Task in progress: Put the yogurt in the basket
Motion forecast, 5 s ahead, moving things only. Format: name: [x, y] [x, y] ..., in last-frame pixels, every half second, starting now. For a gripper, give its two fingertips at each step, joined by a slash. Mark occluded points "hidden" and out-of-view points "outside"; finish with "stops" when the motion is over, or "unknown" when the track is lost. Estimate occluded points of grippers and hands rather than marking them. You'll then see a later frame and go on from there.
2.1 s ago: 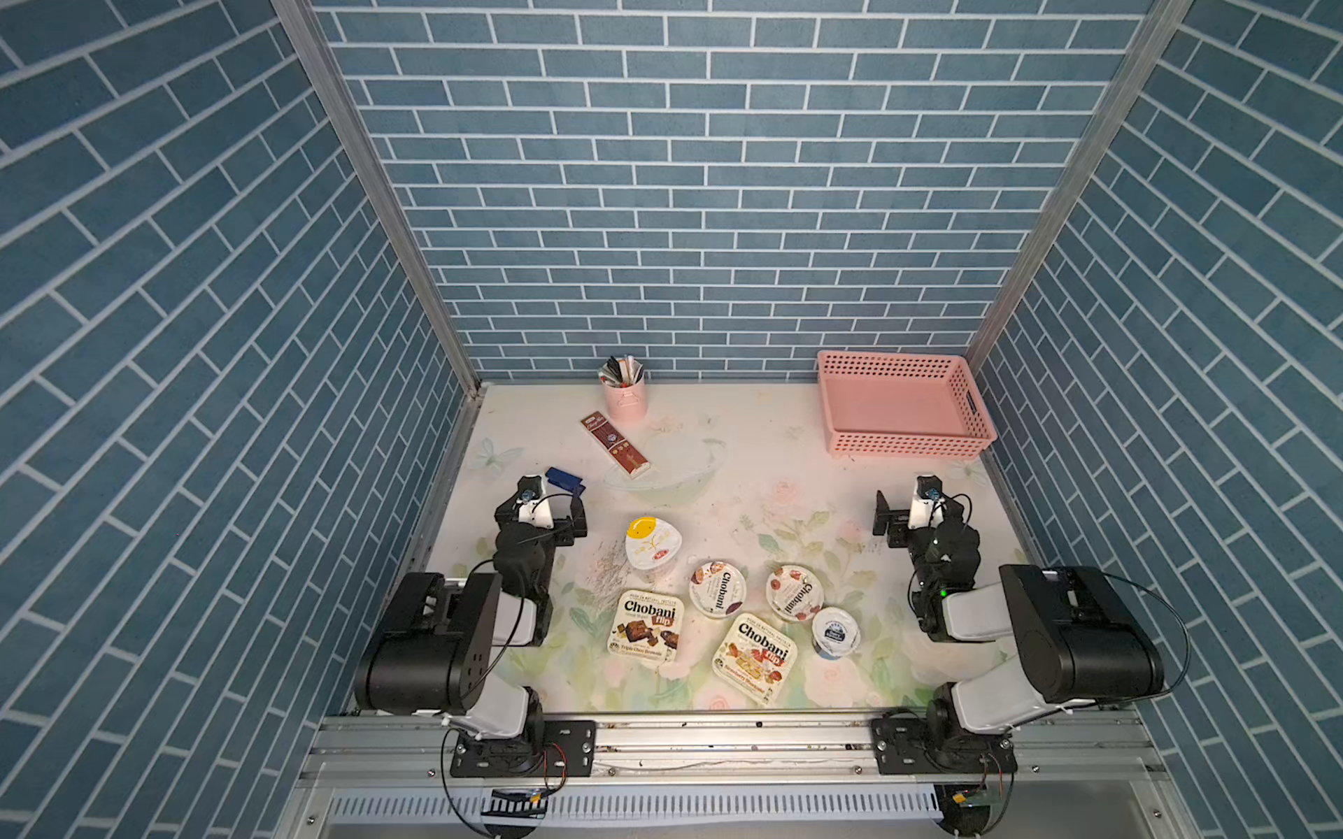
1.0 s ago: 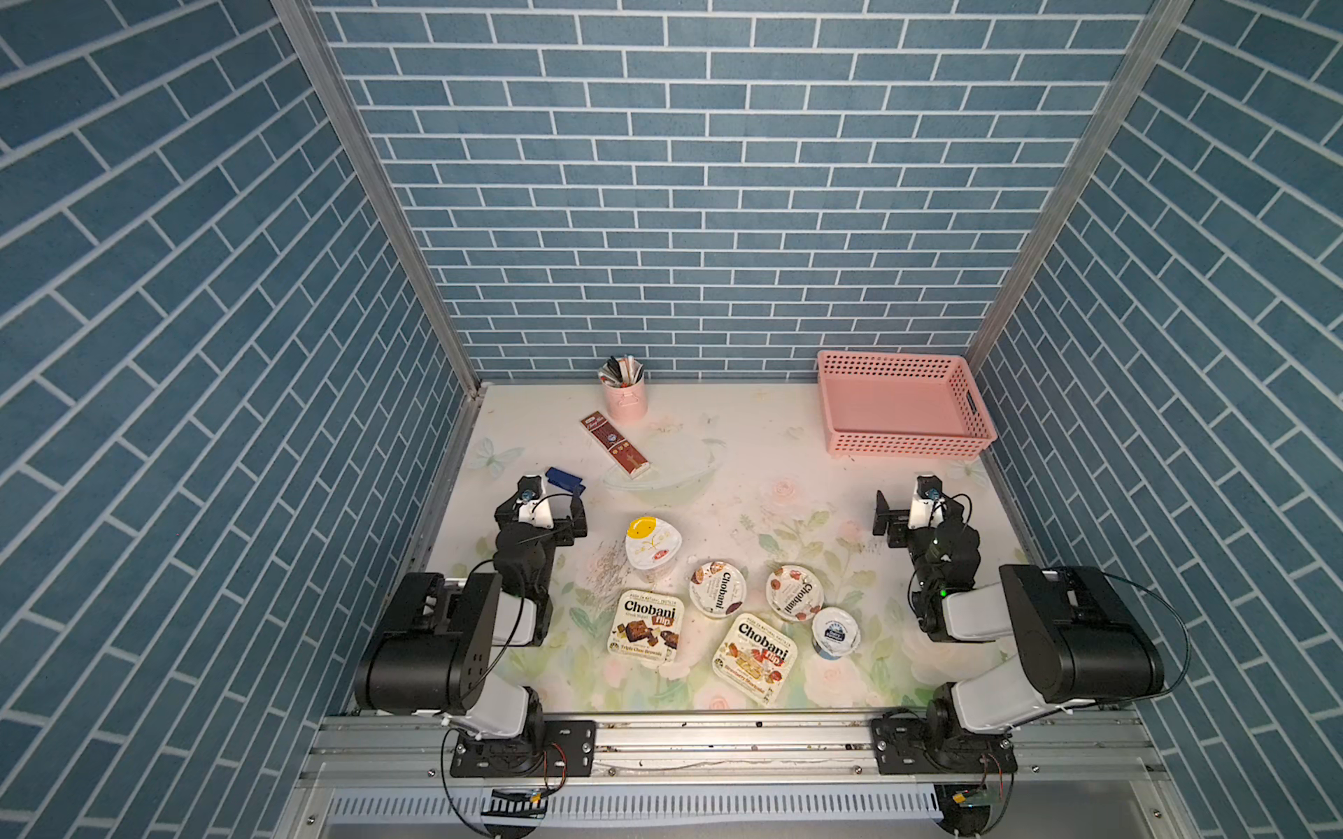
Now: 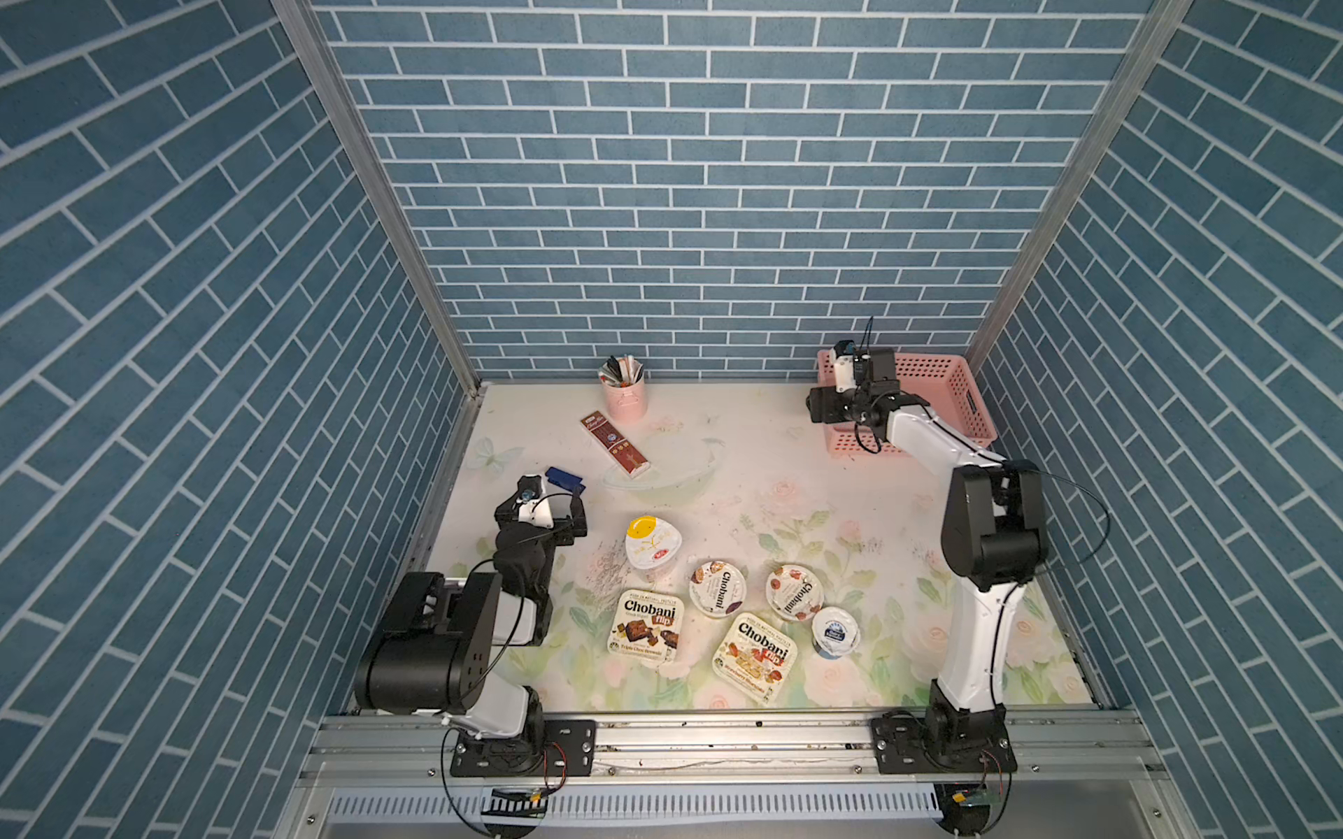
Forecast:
pink plastic basket: [902, 403] [902, 403] [896, 422] [839, 434] [803, 438] [795, 438] stops
robot's left gripper: [522, 491]/[576, 490] [520, 491]/[573, 488] [548, 432]/[602, 433] [567, 430]/[625, 433] [566, 439]/[623, 442] [567, 445]/[625, 448] [576, 412]/[635, 416] [640, 390]/[691, 398] [693, 417]/[736, 425] [703, 438]/[726, 441] [712, 437]/[718, 438]
robot's right gripper: [810, 401]/[845, 397] [808, 412]/[838, 409] [802, 424]/[826, 421] [746, 442]/[770, 437] [699, 449]/[722, 446] [694, 455]/[736, 452] [692, 438]/[736, 434] [780, 398]/[831, 402] [881, 441]/[935, 451] [886, 464]/[935, 472] [866, 452]/[905, 457]

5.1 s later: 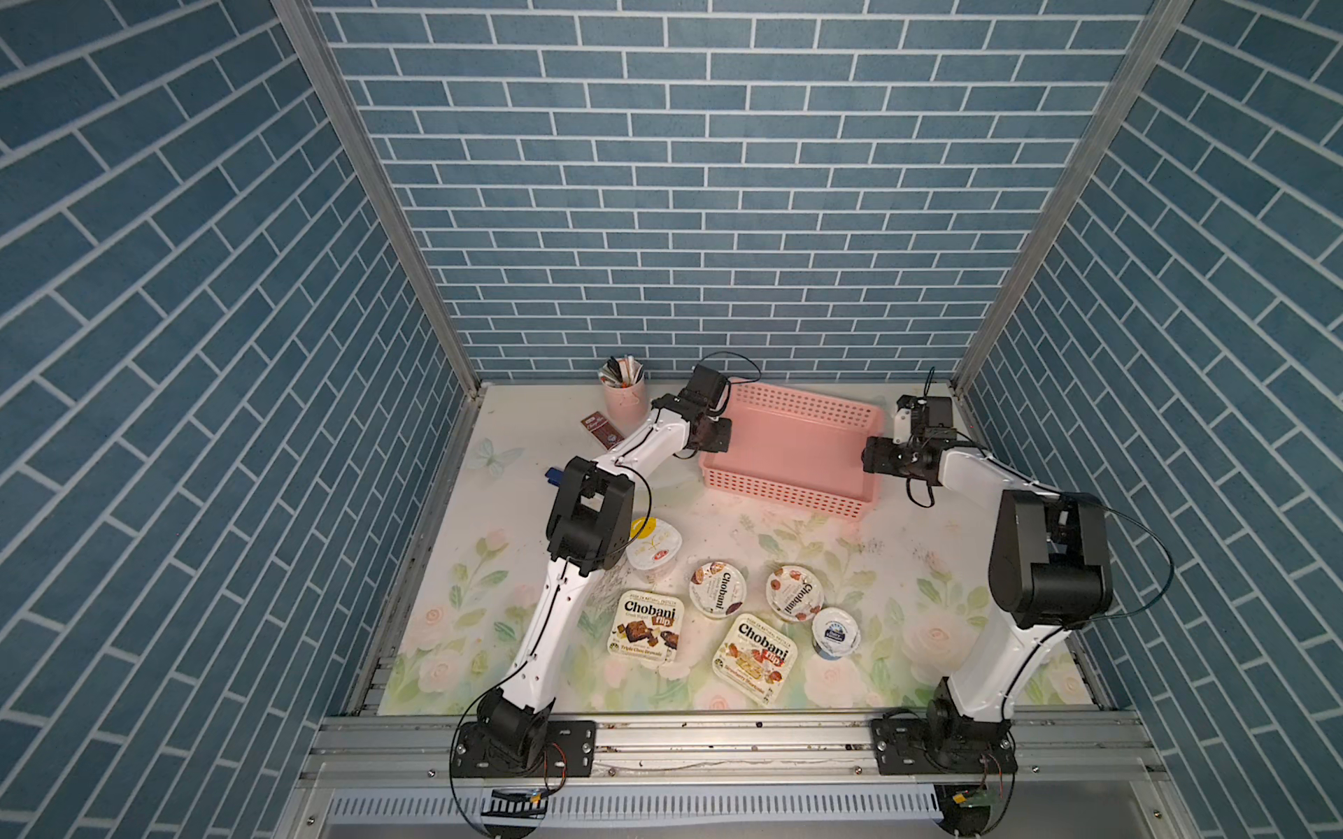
pink plastic basket: [791, 447] [776, 453] [753, 460] [739, 463] stops
robot's left gripper: [711, 437]/[717, 438] [694, 446]/[699, 447] [662, 463]/[668, 463] [653, 473]/[659, 474] [650, 477]/[663, 478] [648, 469]/[681, 473] [640, 463]/[687, 469] [636, 430]/[686, 434] [593, 416]/[652, 417] [581, 472]/[639, 481] [548, 485]/[608, 488]
robot's right gripper: [862, 455]/[898, 460] [852, 466]/[856, 467] [822, 470]/[827, 470] [814, 472]/[819, 472] [814, 473]/[818, 473] [802, 476]/[820, 475] [788, 477]/[830, 475] [786, 451]/[833, 446] [738, 464]/[766, 453] [695, 499]/[712, 492] [683, 535]/[700, 531]

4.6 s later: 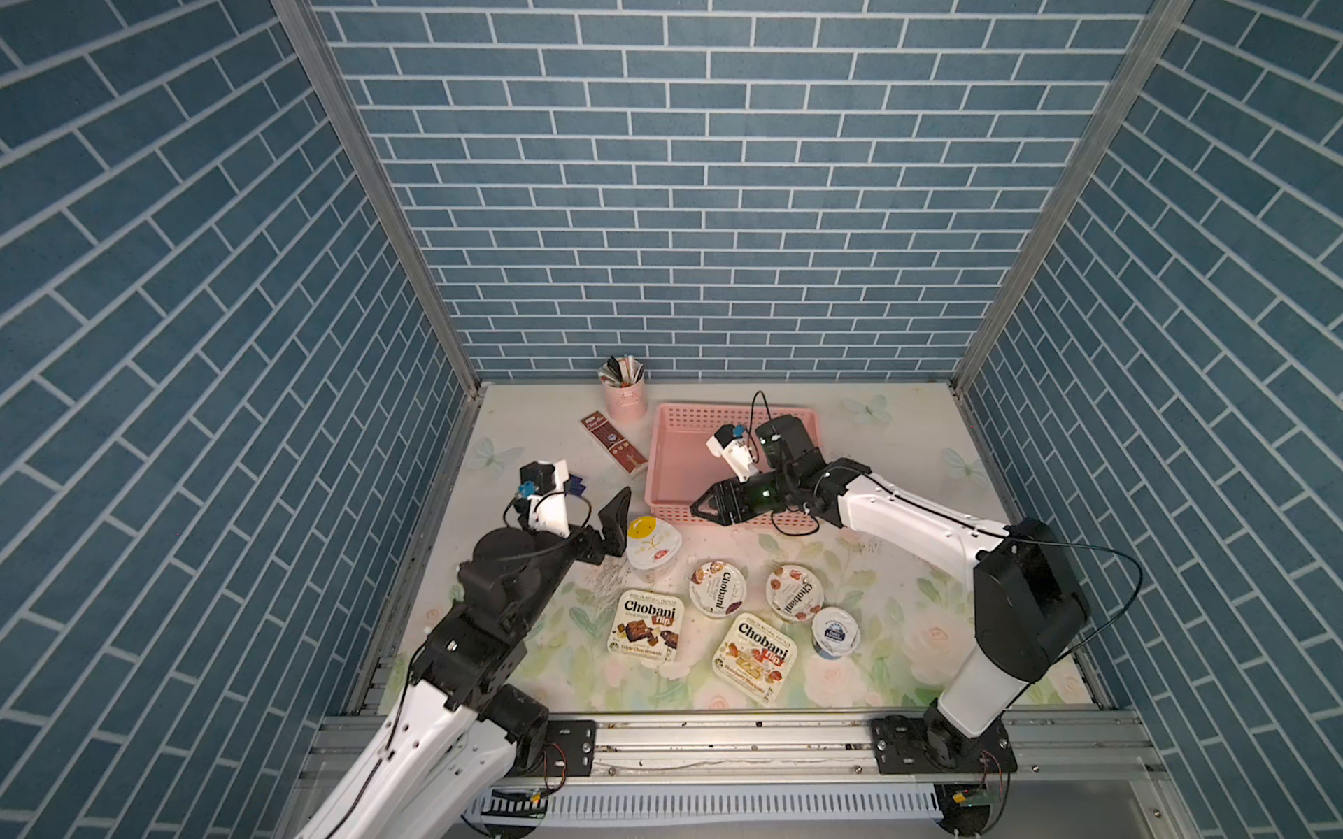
yogurt cup with white and yellow lid: [653, 545] [653, 545] [653, 545] [653, 548] [651, 556] [649, 558] [655, 528] [666, 483] [678, 437] [684, 423] [687, 419]
robot's right gripper: [691, 511]/[708, 504] [681, 533]/[696, 529] [673, 536]/[683, 534] [673, 539]/[680, 538] [673, 542]/[674, 542] [671, 540]/[672, 540] [668, 530]/[668, 530] [673, 482]/[673, 482] [710, 424]/[711, 424] stops

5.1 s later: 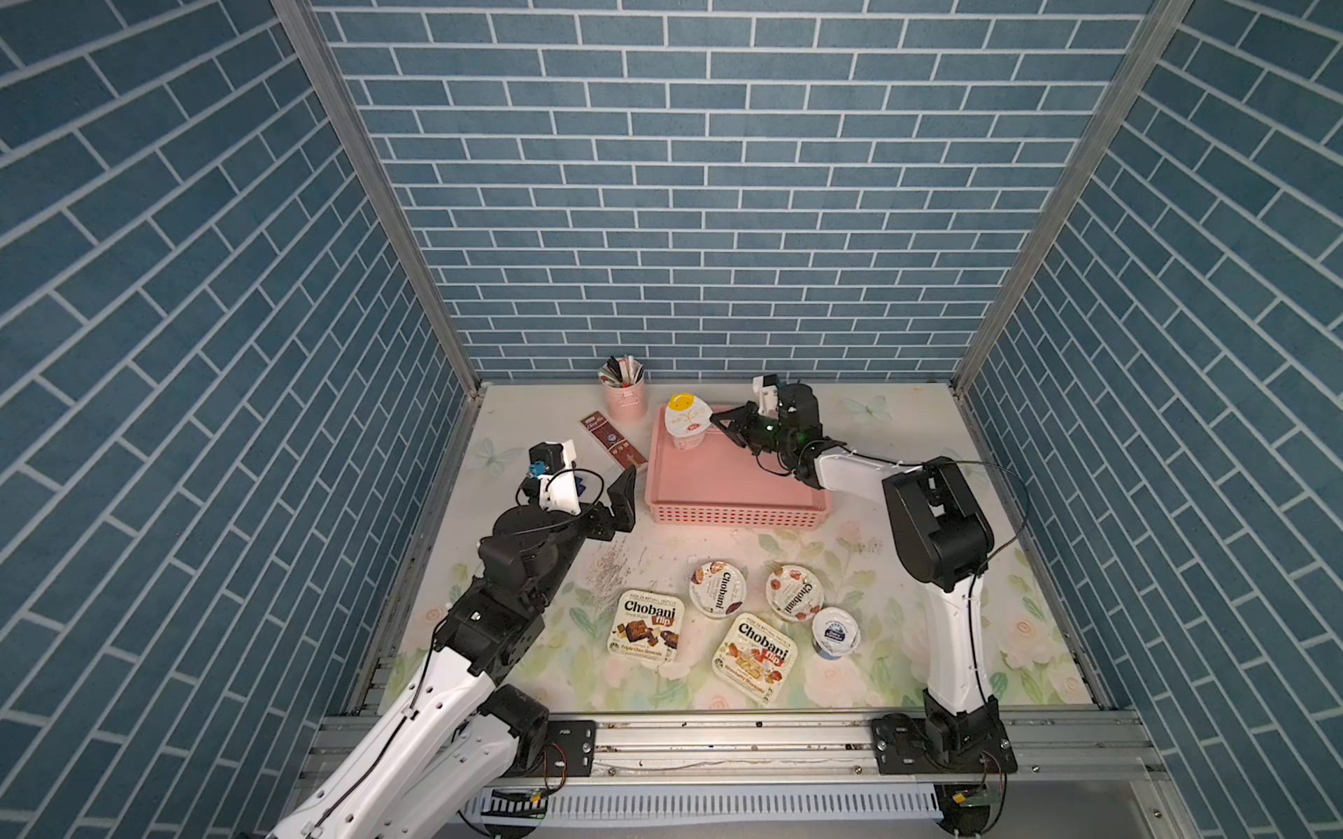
robot's left gripper: [575, 462]/[634, 469] [577, 463]/[635, 469] [580, 464]/[638, 470] [583, 465]/[640, 472] [583, 465]/[640, 472] [584, 466]/[641, 474] [593, 468]/[649, 480] [628, 482]/[681, 501] [646, 493]/[700, 514] stops
robot's right gripper: [711, 417]/[711, 417] [703, 427]/[703, 428] [698, 422]/[698, 423] [696, 421]/[698, 425] [691, 421]/[700, 433] [688, 408]/[700, 419] [716, 413]/[732, 418] [781, 465]/[795, 467] [753, 542]/[762, 540] [739, 559]/[748, 556] [734, 573]/[741, 569]

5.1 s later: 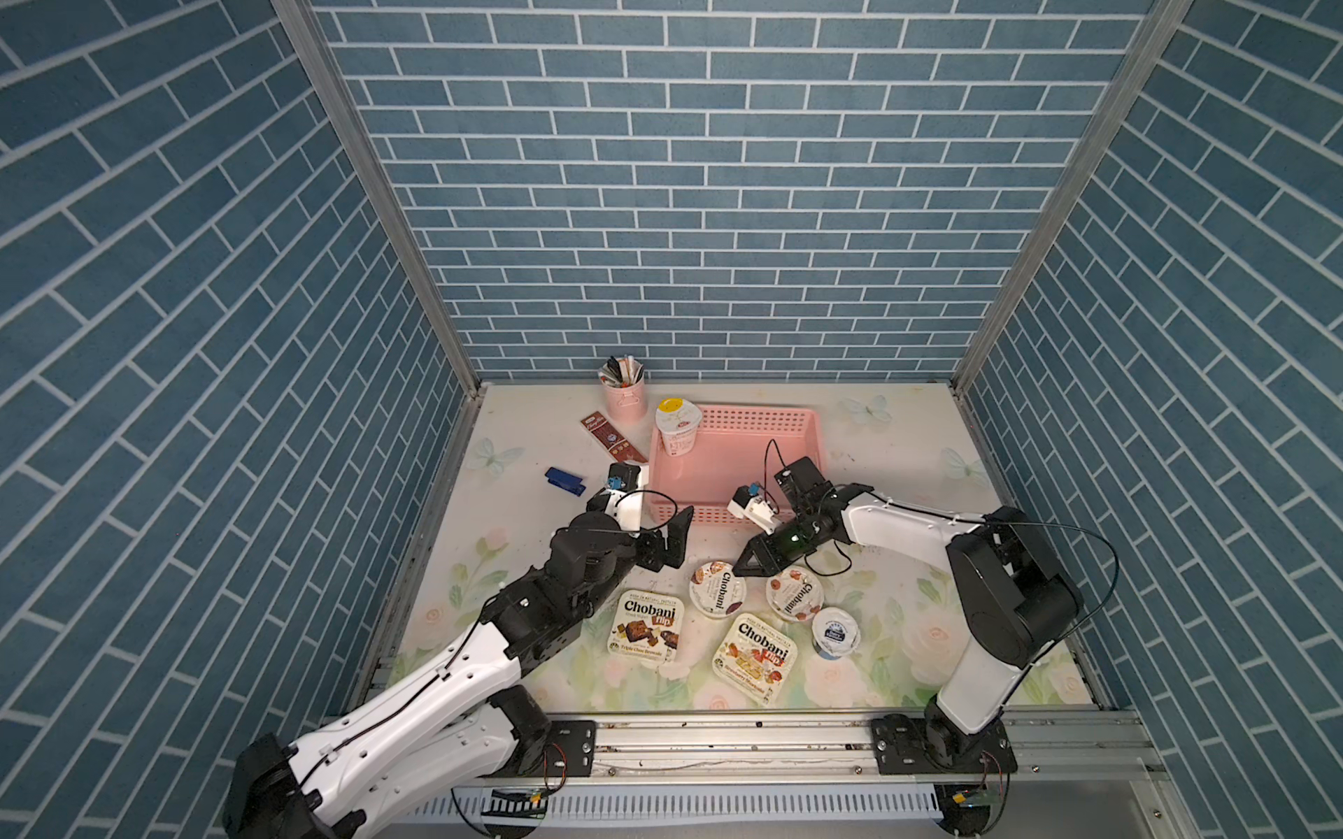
round Chobani yogurt cup: [718, 587] [722, 589] [716, 577] [709, 529] [718, 465] [722, 438] stops
robot's right gripper: [734, 574]/[739, 570] [735, 575]/[735, 575] [730, 568]/[730, 567] [724, 514]/[724, 513] [738, 448]/[739, 447] [741, 419]/[742, 419] [743, 425]/[744, 425] stops

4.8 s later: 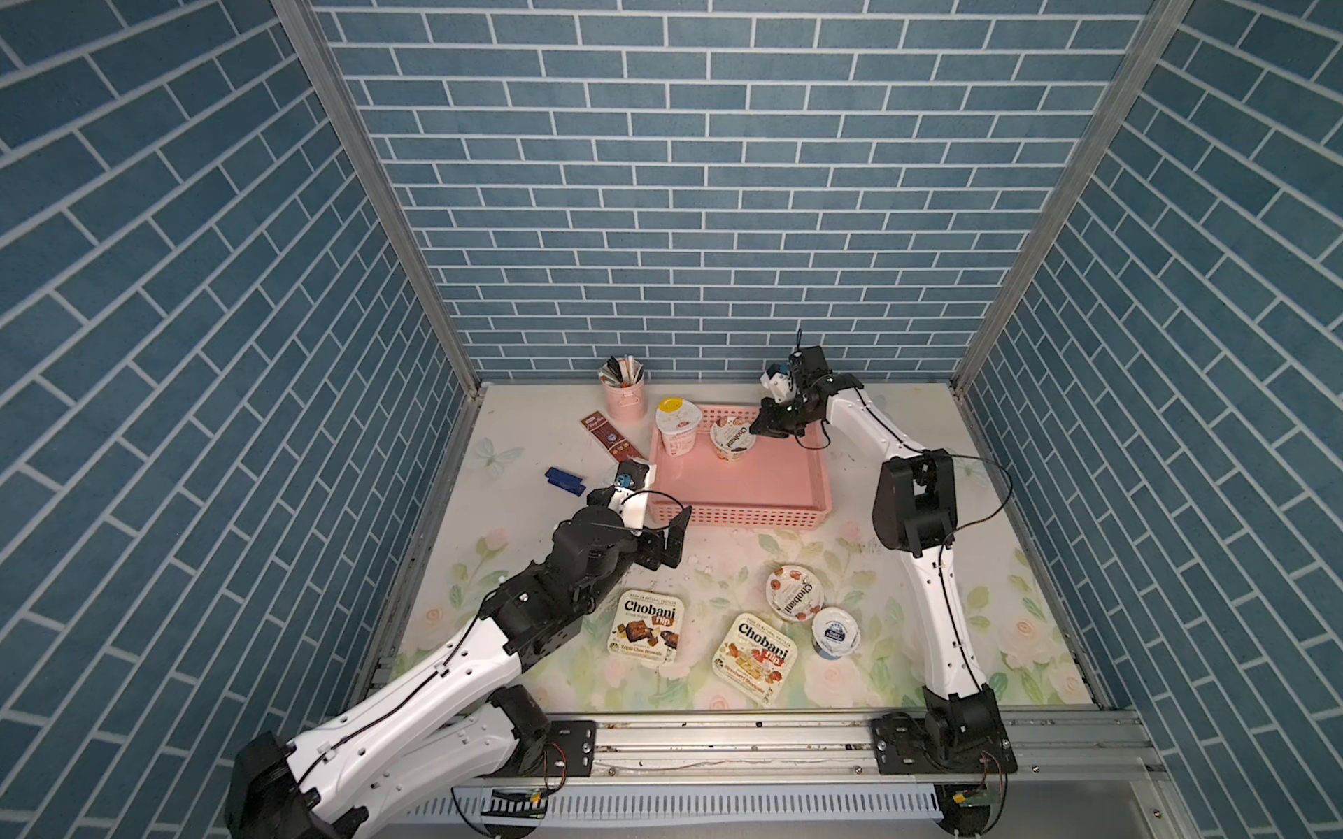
square chocolate Chobani Flip yogurt: [646, 625] [646, 625] [646, 625] [646, 625] [646, 625] [646, 625] [646, 625] [646, 625] [646, 625] [655, 605] [664, 585]
robot's left gripper: [634, 488]/[690, 510] [635, 486]/[691, 509] [635, 486]/[691, 508] [636, 482]/[692, 504] [616, 480]/[675, 496] [576, 487]/[639, 490] [576, 491]/[639, 494] [576, 496]/[639, 501] [584, 498]/[646, 506] [589, 498]/[650, 508] [600, 494]/[660, 511]
robot's right gripper: [751, 430]/[751, 430] [748, 429]/[750, 429] [743, 427]/[753, 430] [737, 423]/[752, 427] [710, 456]/[724, 452] [702, 557]/[712, 550] [681, 598]/[689, 590] [676, 609]/[683, 602] [676, 612]/[680, 608] [678, 611]/[678, 610] [679, 599]/[679, 599]

